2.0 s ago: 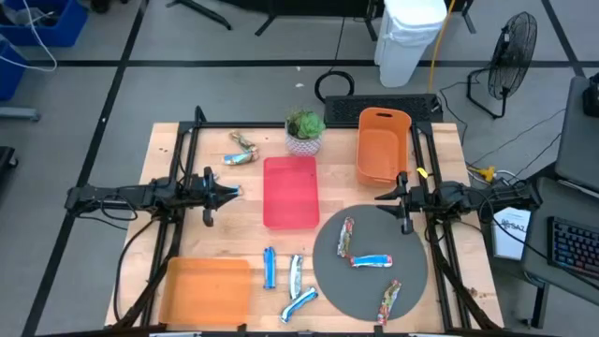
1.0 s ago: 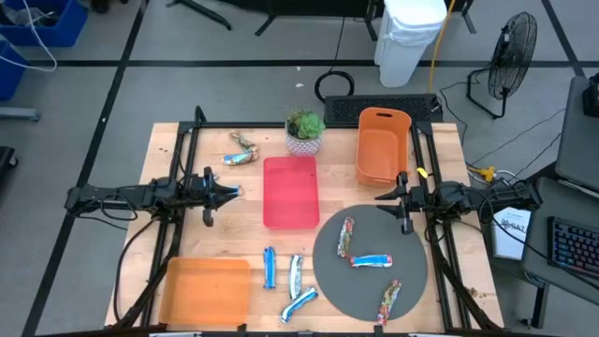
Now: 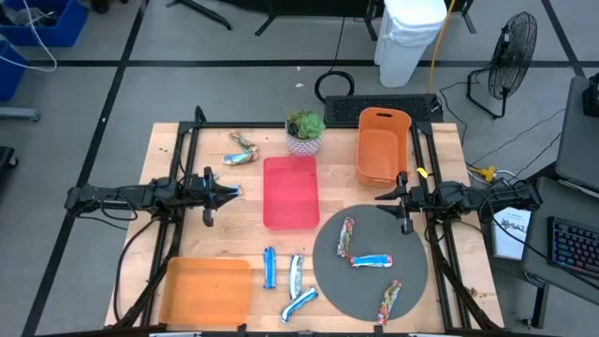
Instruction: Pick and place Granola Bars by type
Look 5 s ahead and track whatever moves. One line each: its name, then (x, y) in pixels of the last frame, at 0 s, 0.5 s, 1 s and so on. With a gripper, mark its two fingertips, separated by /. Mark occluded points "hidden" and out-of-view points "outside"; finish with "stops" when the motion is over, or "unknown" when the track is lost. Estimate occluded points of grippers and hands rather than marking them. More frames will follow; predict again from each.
robot's right gripper: (377, 204)/(377, 198) (377, 204)/(377, 198) (377, 204)/(377, 198) (379, 202)/(378, 196) (379, 201)/(378, 195) (351, 218)/(352, 210) (344, 221)/(346, 209) (345, 226)/(346, 214) (348, 226)/(349, 217) (347, 222)/(347, 220) (345, 218)/(345, 217)

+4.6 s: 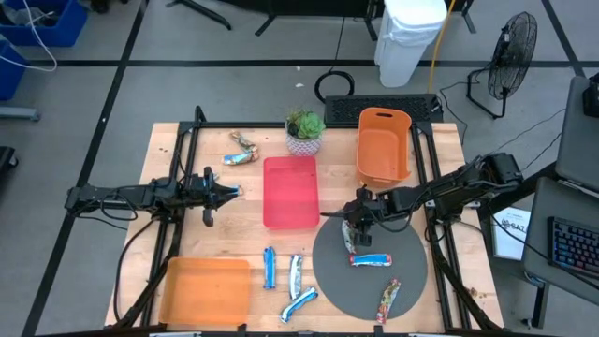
multicolored granola bar: (348, 235) (348, 232) (352, 225) (356, 219) (353, 179) (362, 149) (368, 135) (372, 130) (370, 143) stops
robot's right gripper: (346, 221)/(346, 220) (345, 215)/(345, 215) (351, 207)/(351, 207) (356, 203)/(356, 203) (362, 158)/(363, 157) (371, 137)/(372, 137) (396, 96)/(396, 96) (380, 118)/(381, 117) (376, 132)/(376, 131) stops

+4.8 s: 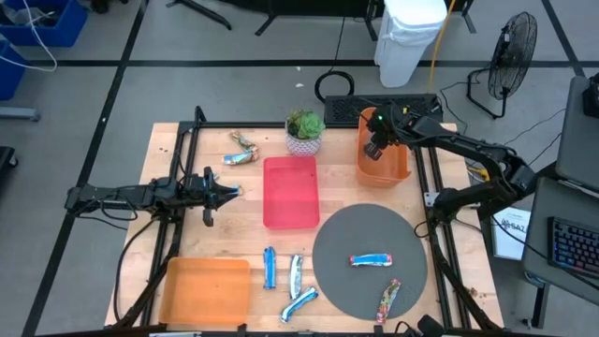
robot's right gripper: (373, 134)/(378, 129) (370, 135)/(376, 129) (362, 184)/(361, 178) (377, 228)/(370, 222) (403, 236)/(393, 230) (405, 241)/(396, 235) (374, 219)/(372, 213) (390, 230)/(384, 224) (378, 273)/(375, 268) (389, 311)/(389, 310) (388, 303)/(388, 303)

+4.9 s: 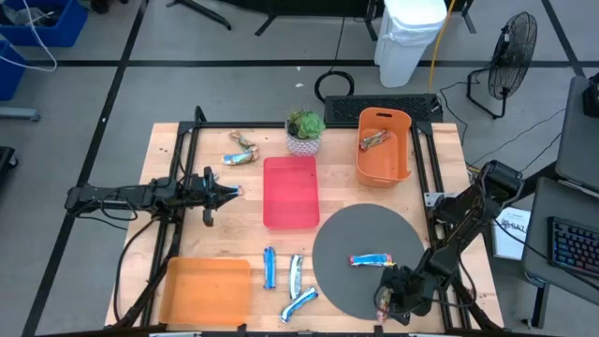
multicolored granola bar: (387, 301) (380, 295) (373, 290) (368, 285) (367, 281) (367, 281) (368, 281) (368, 281) (369, 280) (374, 272) (380, 256)
robot's right gripper: (390, 308)/(390, 308) (368, 281)/(368, 281) (350, 269)/(350, 269) (354, 287)/(350, 276) (355, 282)/(351, 271) (357, 282)/(355, 272) (357, 280)/(355, 272) (357, 276)/(356, 276) (354, 280)/(354, 280) (362, 270)/(362, 270) (373, 255)/(373, 255)

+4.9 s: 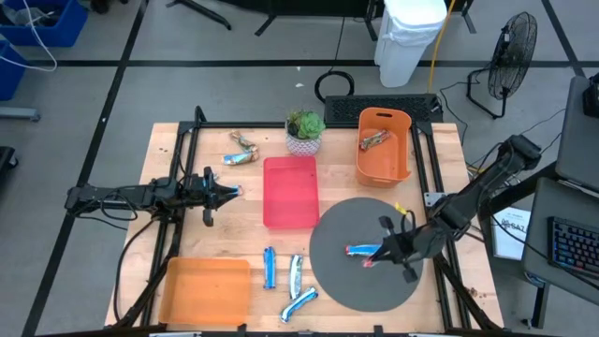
multicolored granola bar: (380, 262) (382, 230) (384, 198) (385, 179) (386, 162) (385, 157) (381, 160) (378, 162) (376, 170) stops
robot's right gripper: (371, 259)/(371, 259) (373, 234)/(373, 234) (373, 192)/(373, 192) (384, 160)/(384, 160) (385, 146)/(385, 146) (384, 133)/(384, 133) (374, 130)/(374, 130) (368, 150)/(368, 150) (366, 161)/(366, 161) stops

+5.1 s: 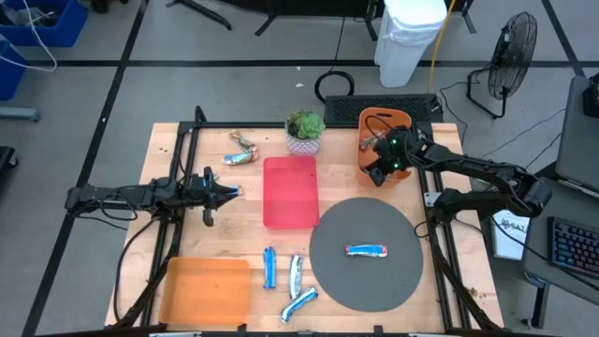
robot's right gripper: (365, 166)/(366, 164) (363, 165)/(365, 162) (361, 154)/(363, 150) (371, 221)/(366, 215) (355, 264)/(352, 256) (356, 263)/(353, 252) (358, 257)/(356, 247) stops

